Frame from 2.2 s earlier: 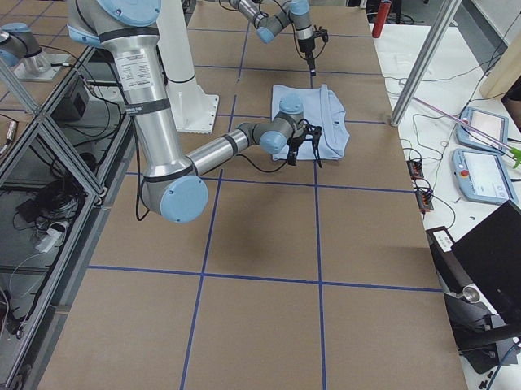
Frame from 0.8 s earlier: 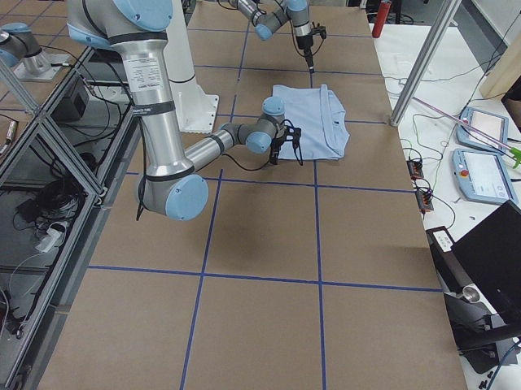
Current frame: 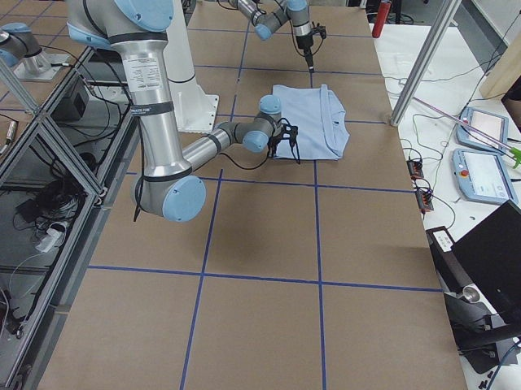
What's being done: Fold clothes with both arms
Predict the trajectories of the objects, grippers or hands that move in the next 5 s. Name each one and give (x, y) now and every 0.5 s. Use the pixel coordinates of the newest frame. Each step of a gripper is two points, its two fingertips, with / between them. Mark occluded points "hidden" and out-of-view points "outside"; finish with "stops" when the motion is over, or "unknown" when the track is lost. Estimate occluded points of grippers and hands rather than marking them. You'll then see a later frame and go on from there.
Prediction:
light blue shirt: (309, 123) (288, 127) (267, 132) (262, 133) stops
robot's left gripper: (310, 67)/(312, 74) (310, 66)/(312, 73) (309, 66)/(311, 72) (309, 66)/(310, 73) (298, 73)/(301, 79) (278, 82)/(284, 88) (268, 87)/(275, 95) (268, 88)/(273, 95) stops
robot's right gripper: (273, 156)/(273, 156) (242, 149)/(242, 149) (209, 141)/(209, 141) (200, 131)/(198, 138) (230, 113)/(226, 131) (251, 109)/(246, 128) stops

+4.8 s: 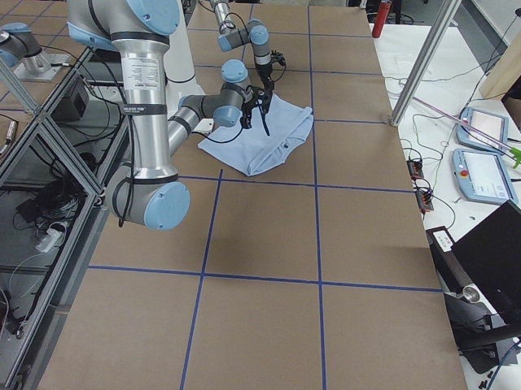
light blue shirt: (261, 133) (261, 133) (262, 133) (279, 122) (289, 118) (295, 118) (301, 118) stops
robot's left gripper: (267, 90)/(271, 96) (268, 93)/(269, 95) (271, 93)/(271, 93) (298, 83)/(298, 83) (330, 83)/(330, 83) (347, 92)/(348, 92) (351, 85)/(354, 91) (343, 76)/(344, 85) (329, 68)/(327, 76) stops
robot's right gripper: (254, 108)/(250, 127) (255, 108)/(250, 127) (256, 108)/(251, 127) (257, 108)/(253, 127) (261, 111)/(256, 129) (263, 113)/(258, 131) (264, 116)/(259, 134) (269, 112)/(265, 128) (270, 114)/(268, 128) (260, 120)/(261, 132) (256, 122)/(257, 133)

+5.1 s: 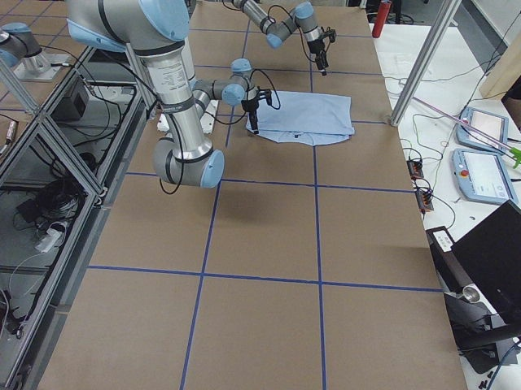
robot's right gripper: (256, 122)/(257, 134) (255, 126)/(256, 136) (257, 129)/(259, 140) (257, 135)/(259, 146) (264, 124)/(266, 136) (270, 120)/(272, 131) (264, 123)/(265, 134) (265, 125)/(267, 136) (266, 126)/(267, 137) (266, 129)/(268, 139) (268, 137)/(269, 148)

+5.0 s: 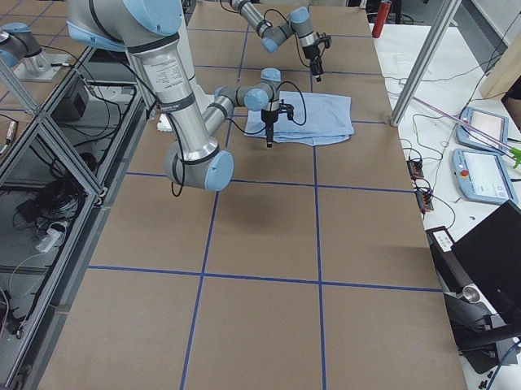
robot's left gripper: (321, 75)/(319, 82) (320, 77)/(318, 84) (320, 77)/(317, 84) (320, 77)/(317, 84) (320, 77)/(317, 84) (320, 77)/(317, 84) (320, 77)/(318, 84) (320, 77)/(318, 84) (320, 77)/(318, 84) (320, 77)/(317, 84) (305, 78)/(306, 83)
robot's right gripper: (268, 136)/(269, 147) (275, 135)/(275, 147) (295, 124)/(295, 135) (301, 125)/(302, 135) (299, 128)/(300, 138) (297, 130)/(298, 140) (298, 132)/(299, 142) (301, 136)/(303, 146) (308, 139)/(311, 150) (315, 132)/(317, 143) (306, 118)/(308, 132)

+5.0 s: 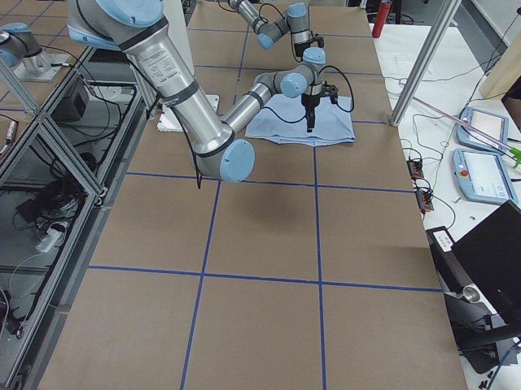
robot's left gripper: (307, 78)/(308, 83) (279, 79)/(284, 84) (258, 87)/(264, 94) (254, 90)/(259, 97) (253, 90)/(259, 96) (254, 91)/(258, 96) (255, 92)/(257, 96) (255, 92)/(258, 95) (253, 93)/(256, 96) (254, 94)/(255, 95) (253, 91)/(253, 91)
robot's right gripper: (308, 119)/(310, 133) (283, 109)/(281, 125) (271, 108)/(268, 123) stops

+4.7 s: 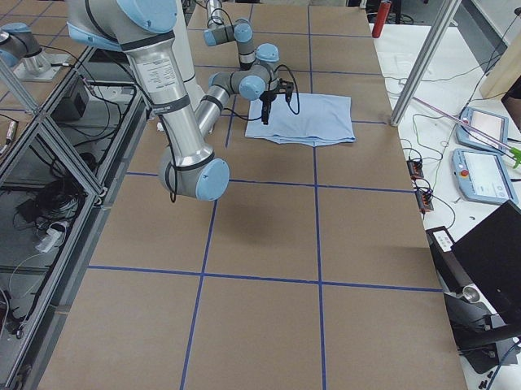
robot's right gripper: (268, 109)/(266, 124) (267, 109)/(262, 123) (255, 112)/(245, 125) (254, 119)/(241, 131) (258, 125)/(244, 135) (257, 127)/(244, 137) (257, 128)/(244, 138) (255, 129)/(242, 138) (253, 130)/(240, 139) (254, 131)/(244, 137) (254, 132)/(251, 134)

